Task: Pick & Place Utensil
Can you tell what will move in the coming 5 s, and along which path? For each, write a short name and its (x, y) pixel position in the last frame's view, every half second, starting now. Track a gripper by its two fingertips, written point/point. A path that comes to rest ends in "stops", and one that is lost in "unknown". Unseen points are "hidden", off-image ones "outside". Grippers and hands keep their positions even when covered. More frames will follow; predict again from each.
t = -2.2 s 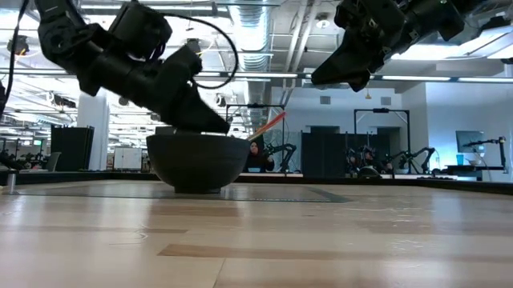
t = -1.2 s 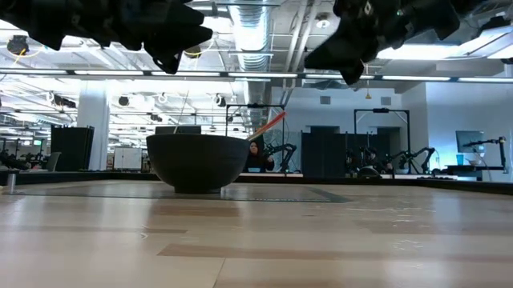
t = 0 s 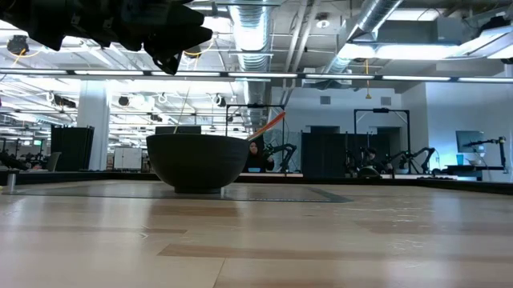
yellow cup: hidden hidden hidden hidden hidden hidden hidden (437, 114) (374, 122) (329, 132) (301, 132)
robot's right gripper: outside outside outside outside outside outside outside outside (388, 97)/(388, 98) (330, 118)/(330, 118) (296, 120)/(296, 120)

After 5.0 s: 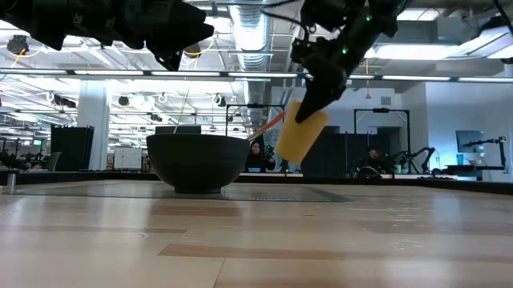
yellow cup: (301, 132) (294, 142) (287, 152) (283, 159) stops
robot's left gripper: (213, 29)/(205, 17) (211, 32)/(204, 20) (211, 32)/(203, 21) (211, 32)/(203, 21) (211, 32)/(203, 21) (212, 33)/(205, 21) (219, 47)/(219, 38) (166, 56)/(168, 48) (68, 114)/(77, 110) (8, 158)/(22, 160) outside
robot's right gripper: (296, 120)/(296, 120) (284, 143)/(284, 143) (278, 148)/(278, 148) (277, 148)/(278, 149) (273, 122)/(275, 124) (288, 78)/(289, 80) (299, 64)/(299, 67) (317, 45)/(316, 49) (315, 69)/(315, 72) (311, 70)/(312, 74) (292, 40)/(293, 45)

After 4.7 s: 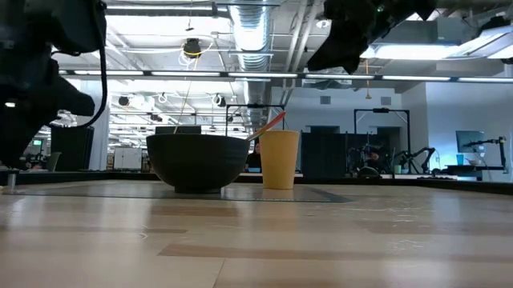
yellow wrapped straw: hidden hidden (3, 189) (6, 189) (21, 165) (75, 107) (186, 90) (258, 61) (276, 53) (291, 71) (293, 95)
robot's left gripper: outside/(7, 165) outside outside outside (33, 168)/(33, 168) (150, 95)/(150, 95) (241, 39)/(242, 38) outside outside (297, 25)/(297, 25) (303, 54)/(303, 54)
robot's right gripper: (308, 66)/(308, 70) (294, 45)/(295, 50) (296, 53)/(297, 56) (296, 52)/(297, 56) (296, 52)/(297, 56) (296, 52)/(297, 56) (303, 63)/(303, 67) (324, 88)/(324, 91) stops

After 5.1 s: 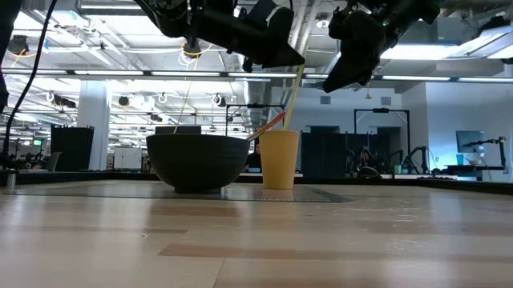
yellow wrapped straw: (293, 100) (293, 114) (295, 115) stops
robot's left gripper: (301, 59)/(302, 58) (295, 70)/(299, 69) (292, 51)/(297, 46) outside outside outside outside outside (151, 12)/(147, 3) (150, 29)/(146, 20) (148, 39)/(144, 30)

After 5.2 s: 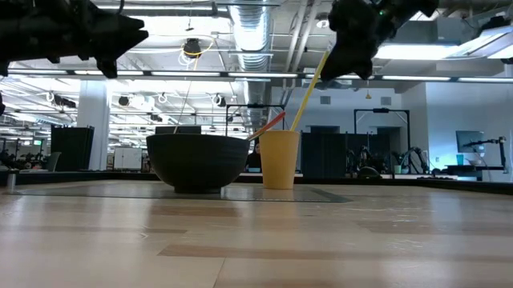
robot's right gripper: (319, 77)/(321, 81) (338, 28)/(337, 33) (367, 23)/(366, 28) (384, 48)/(382, 53) (399, 61)/(396, 66) (400, 81)/(397, 86) stops

